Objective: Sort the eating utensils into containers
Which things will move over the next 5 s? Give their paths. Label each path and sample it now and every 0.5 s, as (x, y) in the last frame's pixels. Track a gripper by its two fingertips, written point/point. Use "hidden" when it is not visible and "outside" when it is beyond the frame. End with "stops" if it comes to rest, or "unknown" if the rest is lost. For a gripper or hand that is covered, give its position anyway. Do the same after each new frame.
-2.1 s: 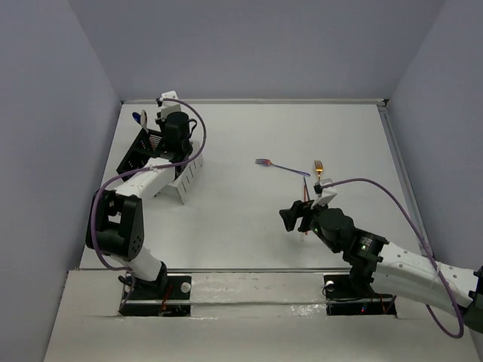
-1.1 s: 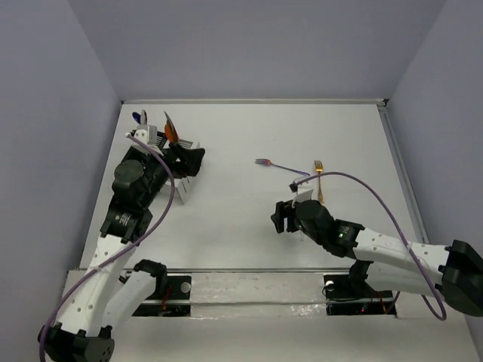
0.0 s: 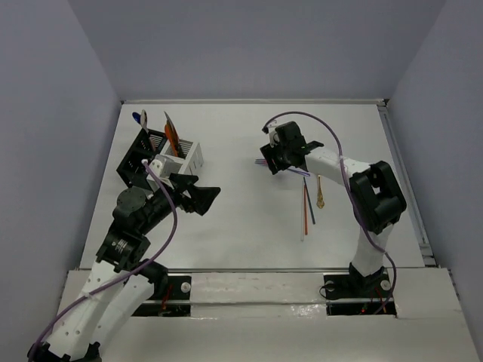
iridescent purple fork: (281, 167) (280, 167) (275, 163) (270, 148) (252, 183) (249, 196) (249, 200) (245, 184) (216, 163) (166, 158) hidden
robot's left gripper: (199, 176)/(220, 187) (197, 176)/(219, 187) (195, 175)/(217, 184) (195, 173)/(214, 176) (212, 173)/(224, 172) (227, 173)/(237, 175) (238, 176)/(239, 176) (231, 160)/(232, 160) (202, 142)/(204, 141) (139, 139)/(140, 139) (132, 138)/(133, 138)
robot's right gripper: (271, 168)/(283, 160) (268, 167)/(275, 161) (267, 158)/(267, 158) (263, 138)/(263, 138) (247, 175)/(247, 175) (241, 188)/(241, 188) (239, 193)/(239, 193) (238, 198)/(239, 194) (246, 190)/(250, 179) (249, 186)/(257, 177) (249, 186)/(258, 178)

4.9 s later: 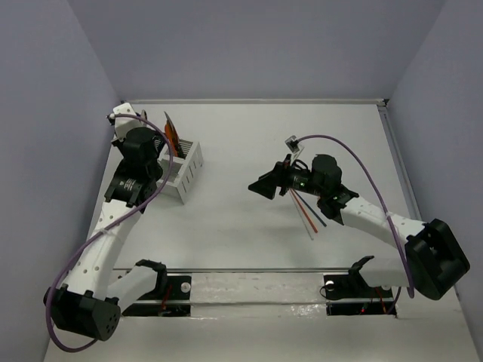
gold fork: hidden hidden hidden hidden hidden (319, 183) (319, 183) (319, 183) (321, 181) (321, 167) (265, 173)
robot's left gripper: (132, 140)/(133, 140) (116, 136)/(118, 136) (102, 140)/(103, 139) (101, 139)/(108, 135) (114, 136)/(139, 124) (180, 166)/(202, 168) (196, 173)/(215, 183) (200, 178)/(220, 189) (199, 178)/(220, 189) (203, 179)/(223, 188) (207, 172)/(224, 175)
robot's right gripper: (249, 186)/(258, 178) (248, 187)/(257, 180) (248, 188)/(257, 181) (248, 188)/(257, 181) (250, 183)/(260, 178) (313, 163)/(326, 168) (319, 182)/(333, 188) (317, 186)/(330, 191) (322, 186)/(324, 187) (326, 176)/(326, 176) (259, 178)/(259, 178)

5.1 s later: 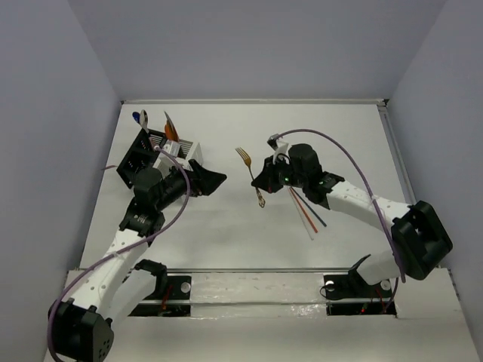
gold fork: (251, 176) (239, 189) (238, 190) (223, 179) (170, 147) hidden (121, 147) hidden (149, 151) hidden (149, 153)
robot's left gripper: (209, 175)/(225, 175) (220, 174)/(235, 170) (229, 166)/(235, 164) (234, 160)/(235, 160) (174, 122)/(175, 122) (105, 112)/(106, 111) (105, 111)/(106, 111) (119, 120)/(121, 118) (119, 120)/(137, 104) (169, 121)/(191, 121) (202, 181)/(221, 192)
robot's right gripper: (252, 182)/(252, 182) (240, 194)/(240, 194) (238, 197)/(238, 197) (236, 197)/(241, 193) (239, 194)/(251, 184) (240, 192)/(252, 183) (239, 195)/(251, 187) (239, 195)/(251, 186) (242, 191)/(255, 183) (259, 180)/(268, 177) (304, 194)/(313, 196)

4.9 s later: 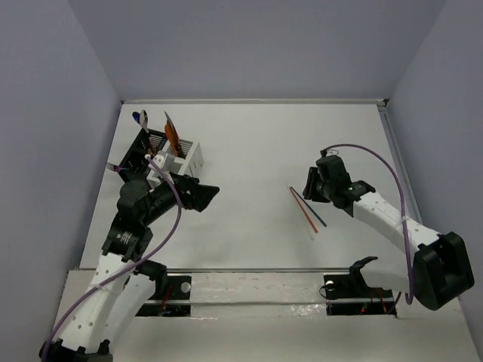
dark blue chopstick: (309, 207) (309, 207) (309, 206) (313, 201) (295, 171) (267, 182) (242, 174) (216, 154) (165, 137) hidden (161, 160)
robot's left gripper: (199, 179)/(218, 188) (205, 191)/(224, 208) (204, 192)/(223, 208) (204, 190)/(224, 204) (223, 185)/(239, 191) (243, 182)/(254, 182) (260, 175)/(262, 175) (239, 156)/(241, 156) (150, 120)/(152, 120) (145, 131)/(146, 130) (143, 134)/(165, 125)
robot's right gripper: (303, 193)/(311, 194) (313, 209)/(325, 210) (315, 215)/(326, 215) (316, 211)/(316, 211) (302, 182)/(302, 182) (266, 197)/(266, 197) (260, 205)/(260, 205) (257, 208)/(267, 200) (264, 214)/(275, 205) (278, 205)/(294, 202) (300, 214)/(313, 216)

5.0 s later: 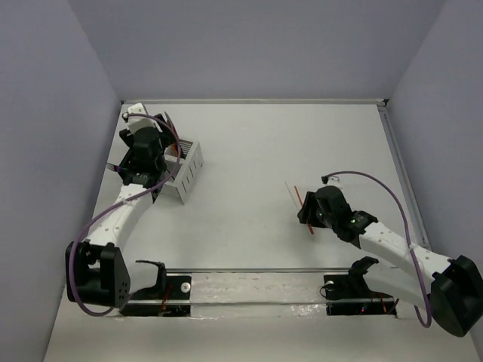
orange chopstick: (304, 210) (304, 210) (306, 208) (306, 200) (286, 177) (268, 180) (224, 157) (162, 130) hidden (162, 160) hidden
robot's left gripper: (142, 135)/(163, 126) (191, 125)/(217, 126) (227, 142)/(250, 149) (247, 151)/(265, 158) (263, 168)/(276, 173) (265, 167)/(273, 170) (249, 155)/(251, 155) (154, 113)/(155, 112) (148, 128)/(149, 127) (146, 134)/(157, 130) (162, 129)/(178, 125)
robot's right gripper: (299, 214)/(312, 216) (308, 213)/(315, 214) (307, 214)/(312, 215) (308, 208)/(308, 208) (287, 178)/(287, 178) (267, 190)/(267, 190) (265, 201)/(273, 197) (276, 205)/(287, 202) (295, 209)/(310, 212) (295, 216)/(311, 219) (292, 216)/(302, 217)

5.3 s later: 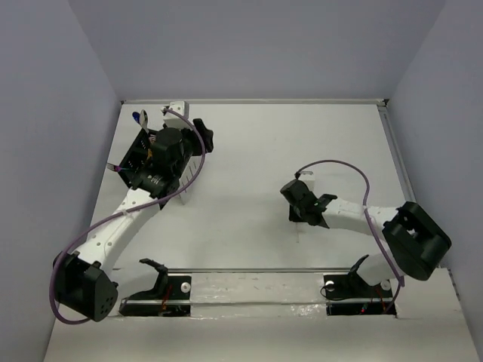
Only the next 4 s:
white chopstick: (297, 213) (280, 202) (270, 197) (260, 189) (222, 158) (164, 137) (156, 149) (160, 155) (159, 155)
robot's left gripper: (195, 132)/(211, 131) (242, 159)/(255, 159) (260, 174)/(272, 175) (270, 175)/(271, 175) (217, 133)/(218, 133) (139, 110)/(141, 110) (139, 127)/(140, 126) (139, 131)/(155, 124) (141, 121)/(170, 112)
robot's right gripper: (293, 215)/(293, 215) (283, 204)/(283, 204) (269, 200)/(269, 200) (264, 199)/(267, 198) (271, 196)/(286, 192) (274, 206)/(290, 203) (277, 206)/(293, 203) (278, 208)/(297, 205) (286, 197)/(308, 194)

